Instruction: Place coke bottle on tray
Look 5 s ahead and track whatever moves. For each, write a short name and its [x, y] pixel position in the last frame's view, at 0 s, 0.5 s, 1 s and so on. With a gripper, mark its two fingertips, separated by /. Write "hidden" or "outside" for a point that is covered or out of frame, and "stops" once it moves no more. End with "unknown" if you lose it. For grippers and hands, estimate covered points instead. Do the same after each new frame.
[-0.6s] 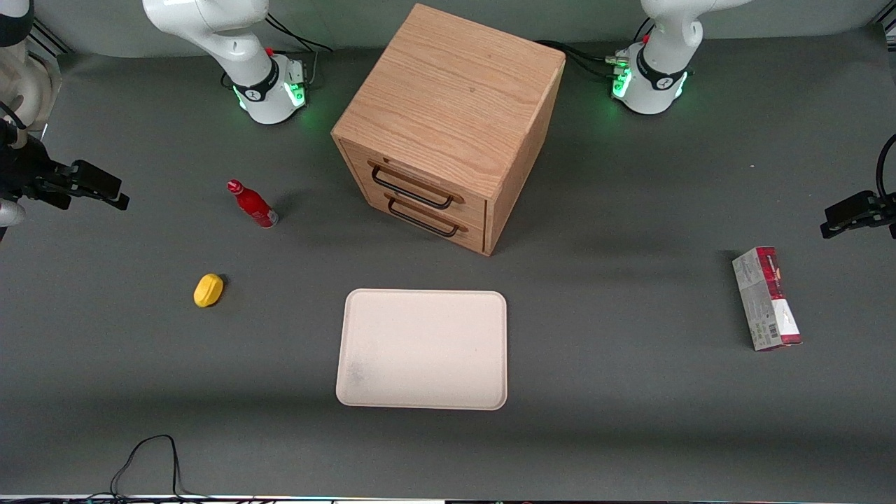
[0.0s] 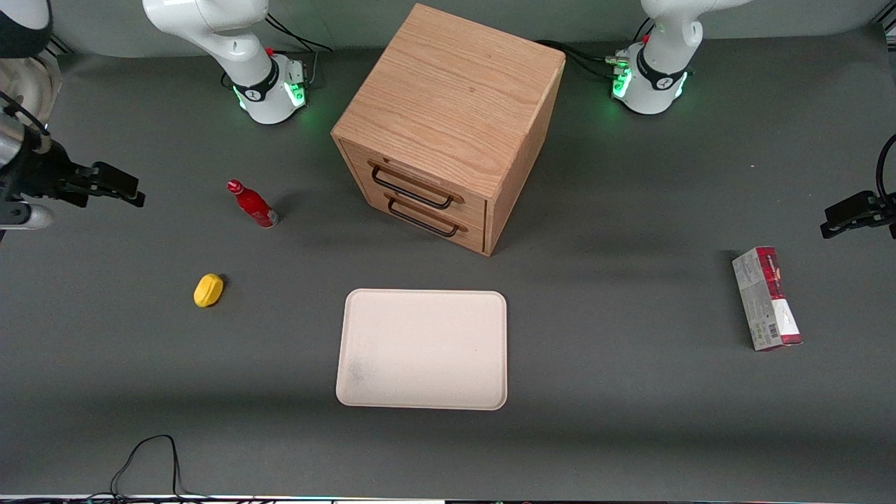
red coke bottle: [253, 204] [253, 204] [253, 204] [253, 204] [253, 205] [253, 206] [251, 208] [220, 218] [211, 233] [215, 254] [296, 312]
gripper: [91, 202]/[143, 202] [167, 183]/[210, 179] [205, 188]/[243, 184] [213, 190]/[251, 187] [218, 191]/[255, 187] [233, 192]/[246, 190] [230, 193]/[242, 192] [200, 205]/[214, 204] [166, 217]/[183, 216] [181, 236]/[199, 233] [280, 300]/[298, 299]

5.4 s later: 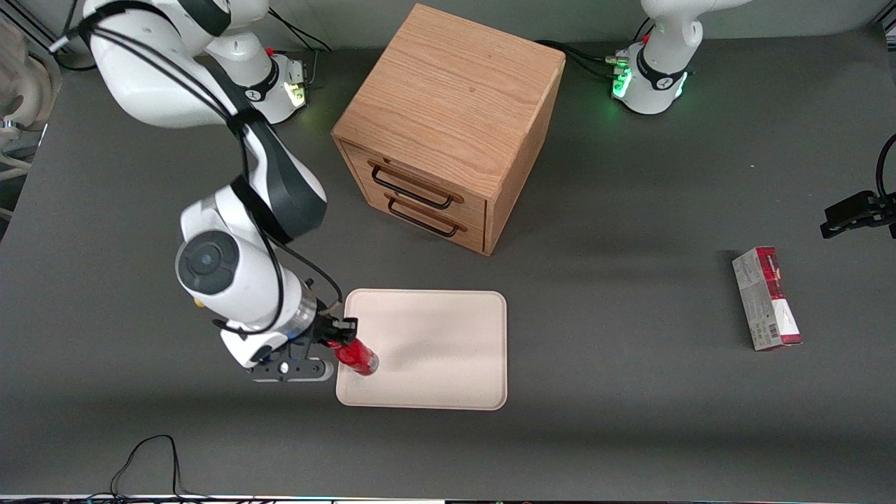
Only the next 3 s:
gripper: [332, 343]/[347, 342] [338, 357]/[353, 356] [333, 361]/[367, 360] [316, 371]/[360, 370] [244, 338]/[294, 333] [133, 267]/[184, 264] [92, 218]/[141, 218]

